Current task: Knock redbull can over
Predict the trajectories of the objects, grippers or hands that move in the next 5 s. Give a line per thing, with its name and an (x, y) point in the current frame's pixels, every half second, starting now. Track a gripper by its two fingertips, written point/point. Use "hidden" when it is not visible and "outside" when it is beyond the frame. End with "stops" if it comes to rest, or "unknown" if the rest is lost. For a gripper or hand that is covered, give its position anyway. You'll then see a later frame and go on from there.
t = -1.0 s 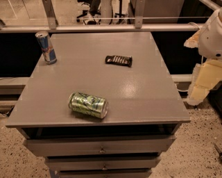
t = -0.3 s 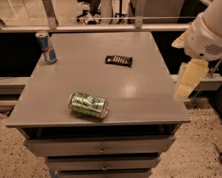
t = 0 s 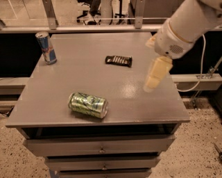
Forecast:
blue and silver Red Bull can: (46, 48) (46, 48) (46, 48) (46, 48) (46, 48) (46, 48) (46, 48) (46, 48) (44, 48) (52, 43) (59, 38)
robot gripper: (147, 90)/(146, 44) (126, 83)/(127, 40) (119, 80)/(121, 39) (98, 71)/(103, 32) (77, 61)/(84, 25) (59, 61)/(69, 29) (46, 60)/(59, 31) (37, 57)/(50, 32) (33, 52)/(43, 37) (41, 46)/(49, 34) (50, 39)/(56, 30)

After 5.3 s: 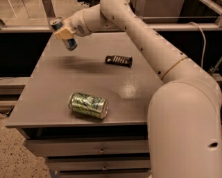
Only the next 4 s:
blue and silver Red Bull can: (64, 34) (80, 39) (89, 46) (91, 54) (89, 60) (86, 65) (84, 70) (83, 72) (83, 74)
robot gripper: (55, 35)/(60, 27) (72, 41)/(76, 32) (82, 50)/(85, 40) (85, 59)/(88, 48) (82, 66)/(85, 55) (79, 73)/(82, 61) (77, 79)/(80, 61) (76, 83)/(80, 57) (80, 80)/(85, 47)

